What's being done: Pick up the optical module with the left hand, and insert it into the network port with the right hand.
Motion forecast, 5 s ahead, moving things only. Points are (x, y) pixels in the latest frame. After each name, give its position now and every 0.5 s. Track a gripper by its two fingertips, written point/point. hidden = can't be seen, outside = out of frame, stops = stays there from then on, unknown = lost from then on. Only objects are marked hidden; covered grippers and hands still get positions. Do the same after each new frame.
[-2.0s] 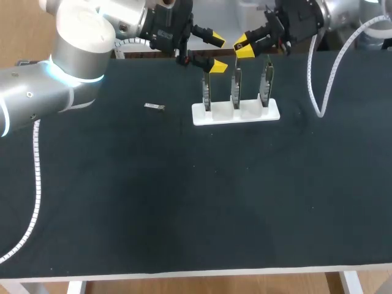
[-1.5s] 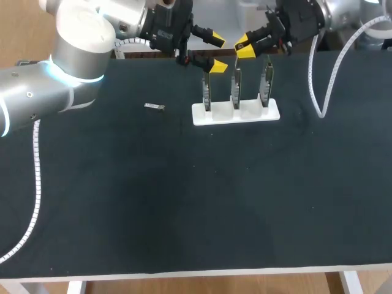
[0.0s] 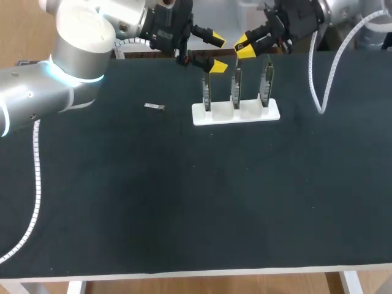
robot's right gripper: (237, 53)/(235, 49) (237, 54)/(236, 50) (235, 54)/(233, 50) (235, 52)/(233, 48) (237, 54)/(235, 50) (237, 55)/(236, 52) (238, 59)/(236, 55) (237, 60)/(234, 56) (241, 69)/(230, 48) (241, 70)/(230, 47) (246, 55)/(234, 30)

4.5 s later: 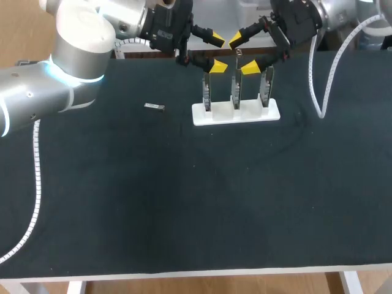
silver optical module: (238, 59) (238, 59) (238, 59) (238, 59) (238, 59) (238, 59) (238, 61) (238, 64) stops
robot's right gripper: (241, 70)/(230, 47) (246, 55)/(234, 30) (242, 52)/(233, 33) (238, 43)/(237, 42) (238, 44)/(238, 44) (238, 48)/(238, 48) (238, 52)/(237, 52) (238, 56)/(238, 55) stops

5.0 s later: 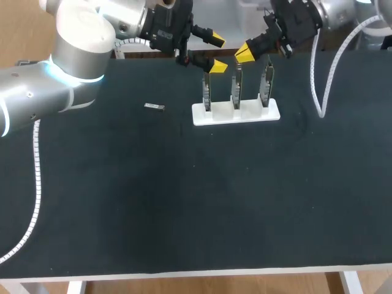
robot's right gripper: (237, 58)/(237, 58) (237, 60)/(237, 60) (237, 61)/(237, 61) (237, 61)/(237, 61) (239, 50)/(239, 49) (249, 44)/(249, 44) (265, 47)/(265, 47) (270, 46)/(269, 46) (273, 56)/(266, 37) (274, 61)/(265, 33) (279, 59)/(270, 32)

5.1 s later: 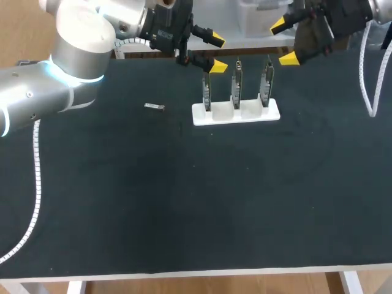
robot's right gripper: (280, 60)/(272, 32) (281, 64)/(274, 36) (283, 64)/(275, 37) (283, 64)/(275, 37) (283, 64)/(275, 37) (283, 64)/(275, 37) (289, 63)/(282, 35) (294, 69)/(288, 41) (298, 70)/(291, 44) (298, 73)/(288, 47) (297, 71)/(287, 46)

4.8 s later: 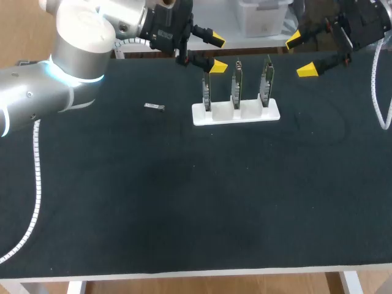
robot's left gripper: (223, 45)/(225, 67) (221, 46)/(222, 69) (191, 51)/(193, 71) (187, 53)/(190, 76) (184, 51)/(187, 76) (155, 49)/(158, 74) (165, 68)/(167, 91) (164, 68)/(166, 91) (144, 43)/(145, 71) (133, 59)/(132, 85) (143, 68)/(143, 93)

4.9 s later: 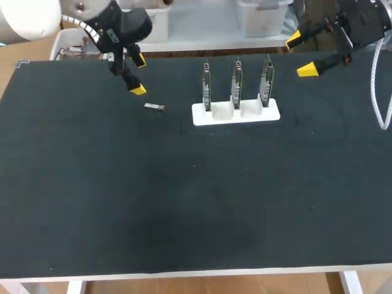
robot's left gripper: (142, 66)/(142, 91) (146, 77)/(146, 102) (147, 78)/(147, 102) (142, 68)/(141, 95) (142, 71)/(139, 97) (144, 77)/(141, 102) (148, 81)/(144, 105) (149, 81)/(144, 105) (149, 78)/(143, 103) (151, 83)/(143, 106) (153, 86)/(145, 109)

